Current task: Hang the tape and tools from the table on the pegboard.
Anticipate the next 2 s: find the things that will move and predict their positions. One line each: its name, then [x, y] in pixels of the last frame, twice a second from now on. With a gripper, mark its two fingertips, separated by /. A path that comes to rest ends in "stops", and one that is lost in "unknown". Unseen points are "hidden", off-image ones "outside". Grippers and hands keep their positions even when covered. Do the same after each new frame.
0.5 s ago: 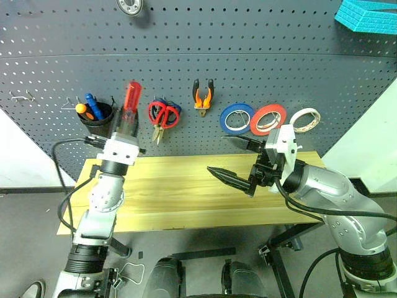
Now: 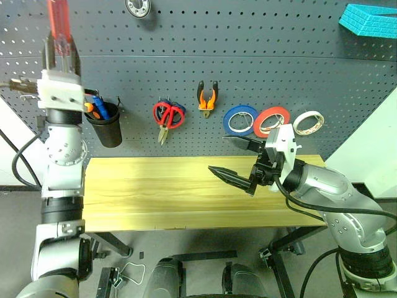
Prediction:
red-handled screwdriver: [63, 42] [74, 55] [71, 61] hidden [92, 119]
left gripper: [50, 33]/[71, 35] [66, 50]/[82, 50] [63, 57]/[80, 58] [32, 42]/[83, 45] [134, 30]/[185, 57]
right gripper: [208, 167]/[223, 137] [213, 174]/[228, 147] [216, 179]/[233, 152] [215, 181]/[230, 153] [220, 160]/[238, 132]

